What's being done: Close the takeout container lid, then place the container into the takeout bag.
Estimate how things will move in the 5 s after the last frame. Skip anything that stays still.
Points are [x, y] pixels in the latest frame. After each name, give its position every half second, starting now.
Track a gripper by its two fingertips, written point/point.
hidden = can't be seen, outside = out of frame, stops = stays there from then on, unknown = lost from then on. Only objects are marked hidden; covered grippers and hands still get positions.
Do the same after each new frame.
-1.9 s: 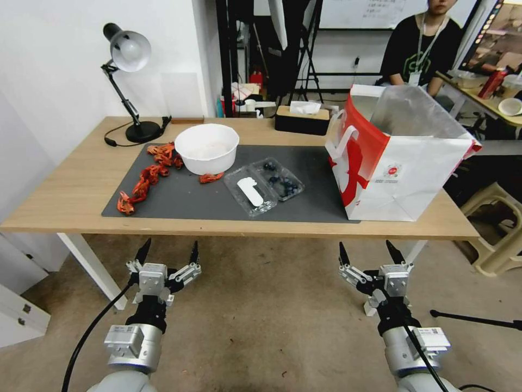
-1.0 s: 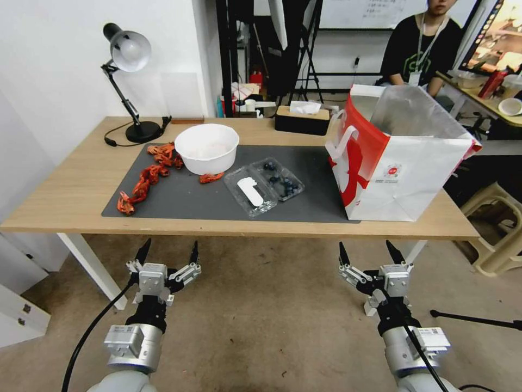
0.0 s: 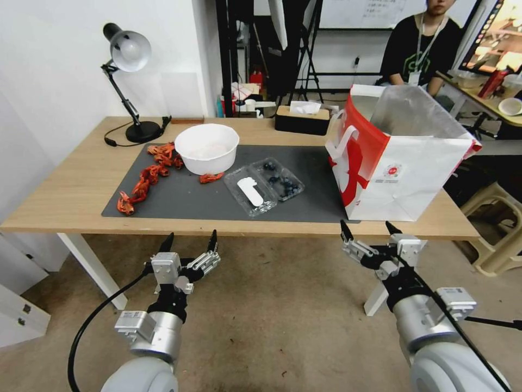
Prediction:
robot's left gripper: [174, 235]/[215, 232] [173, 234]/[214, 231] [167, 233]/[208, 229] [164, 235]/[204, 230] stops
robot's right gripper: [386, 225]/[342, 224] [366, 198]/[328, 197] [332, 189]/[299, 187] [325, 179]/[293, 178] [326, 181]/[295, 182] [327, 183]/[296, 184] [329, 185]/[298, 186] [328, 190]/[296, 190] [326, 192]/[295, 192] [325, 191]/[293, 191] [346, 159]/[308, 161]

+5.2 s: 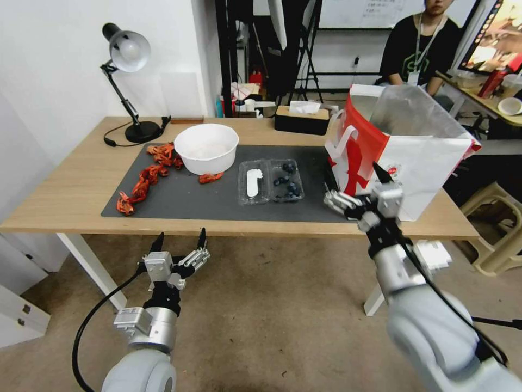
robot's left gripper: [165, 234]/[204, 230] [164, 234]/[203, 230] [164, 234]/[204, 230] [182, 224]/[218, 220] [224, 218]/[239, 197] [255, 207]/[262, 178] [265, 208]/[273, 180] [260, 206]/[268, 179] [257, 201]/[266, 175] [257, 192]/[273, 171] [261, 177]/[282, 162]
robot's right gripper: [368, 159]/[322, 166] [384, 214]/[332, 218] [374, 235]/[325, 237] [367, 236]/[320, 240] [364, 238]/[319, 241] [368, 241]/[322, 242] stops

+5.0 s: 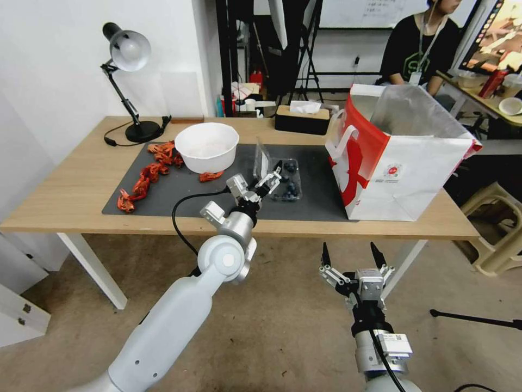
robot's left gripper: [261, 177]/[282, 162] [273, 169]/[294, 153] [286, 175]/[300, 151] [285, 179]/[295, 161] [291, 183]/[294, 179] [290, 188]/[290, 188] stops
robot's right gripper: [370, 244]/[325, 244] [371, 244]/[325, 245] [371, 245]/[325, 246] [370, 245]/[325, 245] [370, 242]/[325, 242] [371, 237]/[326, 236] [367, 223]/[325, 221] [352, 210]/[318, 203] [338, 192]/[311, 180] [324, 181]/[299, 167] [309, 178]/[287, 165]

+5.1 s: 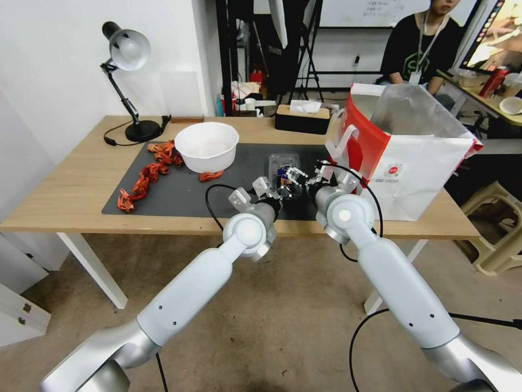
clear plastic blueberry container: [285, 176] [284, 177] [283, 177] [283, 177] [285, 178] [286, 179] [288, 179] [291, 179] [291, 177] [288, 166] [302, 128]
robot's left gripper: [292, 186]/[292, 186] [293, 187]/[293, 187] [292, 186]/[292, 186] [283, 176]/[283, 176] [245, 166]/[260, 162] [200, 171]/[233, 172] [169, 192]/[206, 193] [155, 210]/[193, 210] [150, 226]/[187, 225] [148, 226]/[186, 226] [145, 225]/[183, 224]
robot's right gripper: [306, 179]/[287, 167] [298, 180]/[290, 176] [294, 179]/[294, 179] [294, 180]/[294, 180] [295, 180]/[295, 180] [298, 181]/[298, 181] [299, 180]/[299, 180] [303, 181]/[303, 181] [303, 179]/[303, 179] [299, 166]/[299, 166] [307, 128]/[307, 127]

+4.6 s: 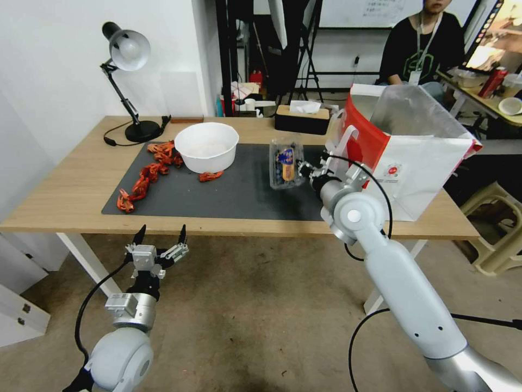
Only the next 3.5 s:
clear plastic blueberry container: [287, 163] [306, 119] [365, 82] hidden hidden hidden hidden hidden
robot's right gripper: [299, 162]/[299, 162] [312, 119]/[312, 119] [382, 68]/[382, 68] [428, 99]/[426, 98] [441, 97]/[426, 83] [382, 98]/[347, 100] [365, 175]/[323, 186] [375, 215]/[332, 219]

